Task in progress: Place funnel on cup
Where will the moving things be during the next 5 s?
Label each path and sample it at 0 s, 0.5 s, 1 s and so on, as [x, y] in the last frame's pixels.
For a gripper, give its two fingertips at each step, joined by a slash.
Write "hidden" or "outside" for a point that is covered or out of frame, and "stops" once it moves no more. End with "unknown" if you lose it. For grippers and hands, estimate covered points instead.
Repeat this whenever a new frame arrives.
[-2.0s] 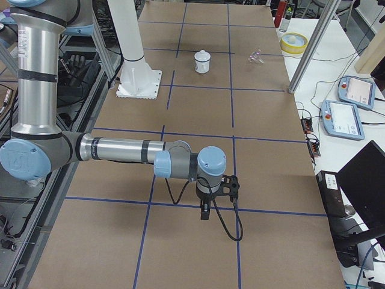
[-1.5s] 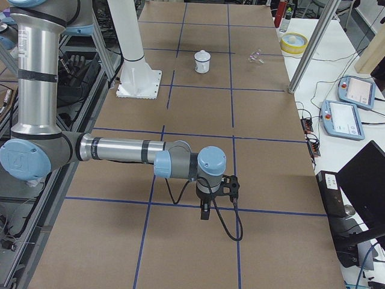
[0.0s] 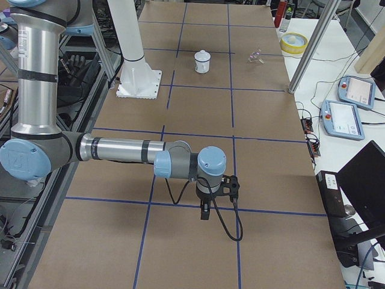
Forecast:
white lid with knob: [202, 55] [202, 55] [202, 55] [202, 55] [202, 55] [202, 55] [202, 55] [202, 55] [202, 53] [202, 47] [200, 42]
robot's left gripper: outside [229, 7]/[227, 12] [224, 21]/[223, 25] [212, 39]/[212, 44] [203, 48]/[204, 54] [202, 50]/[203, 55] [202, 50]/[203, 56] [202, 51]/[202, 57] [202, 53]/[202, 56] [203, 49]/[203, 52] [199, 34]/[199, 36]

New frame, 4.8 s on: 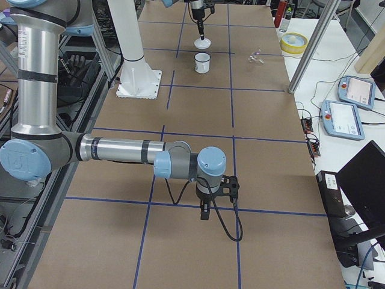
white lid with knob: [202, 43] [196, 39] [192, 47] [192, 50] [192, 53] stops
robot's left gripper: [202, 39]/[202, 42] [196, 34]/[195, 36] [192, 44]/[192, 46] [192, 49]/[192, 51] [192, 51]/[192, 53] [193, 49]/[192, 53] [200, 40]/[200, 44] [217, 42]/[223, 42] [236, 51]/[244, 48] [247, 57]/[256, 53] [255, 54]/[261, 51]

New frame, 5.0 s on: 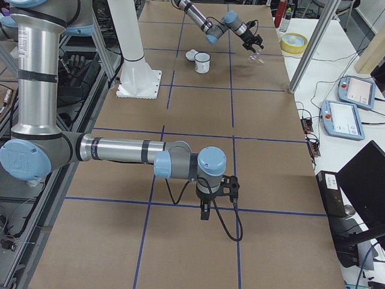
clear glass funnel: [256, 57] [256, 57] [256, 56] [258, 52] [261, 45] [243, 42] [223, 39] [203, 37] [203, 45] [203, 49] [203, 51]
robot's left gripper: [254, 54]/[261, 51] [257, 53]/[262, 50] [258, 53]/[261, 51] [260, 51]/[261, 51] [263, 42]/[263, 41] [249, 32]/[249, 32] [226, 26]/[226, 26] [208, 40]/[208, 41] [204, 50]/[205, 50] [206, 56]/[206, 56] [205, 57]/[205, 58]

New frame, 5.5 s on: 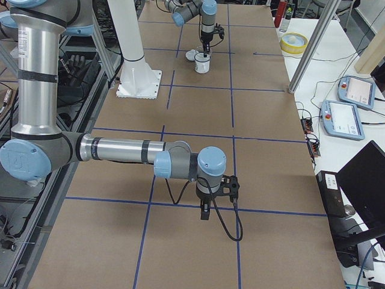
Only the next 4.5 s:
robot's left gripper: [204, 58]/[204, 59] [204, 58]/[204, 60] [203, 57]/[204, 61] [209, 40]/[209, 46] [226, 13]/[223, 19] outside/[221, 1] outside/[212, 0] stops

